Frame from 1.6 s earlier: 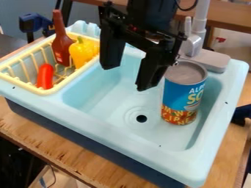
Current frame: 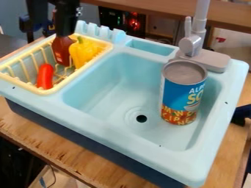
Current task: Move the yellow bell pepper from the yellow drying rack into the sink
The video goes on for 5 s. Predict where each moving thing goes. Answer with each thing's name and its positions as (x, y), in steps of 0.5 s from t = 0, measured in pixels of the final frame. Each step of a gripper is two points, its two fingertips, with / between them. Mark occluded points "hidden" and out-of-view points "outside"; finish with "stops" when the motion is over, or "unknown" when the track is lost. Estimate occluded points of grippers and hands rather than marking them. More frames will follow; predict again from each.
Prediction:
yellow bell pepper: (84, 53) (84, 53) (84, 53) (87, 49) (92, 43) (98, 36) (109, 41) (125, 63) (123, 86) (122, 88) (118, 88)
black robot gripper: (39, 23)/(63, 35) (53, 30)/(75, 41) (68, 38)/(87, 46) (78, 35)/(94, 42) (86, 27)/(97, 32) (94, 19)/(101, 22) (107, 23)/(111, 25) (123, 46)/(128, 48) (120, 71)/(124, 74) (120, 73)/(126, 77) (111, 61)/(127, 73)

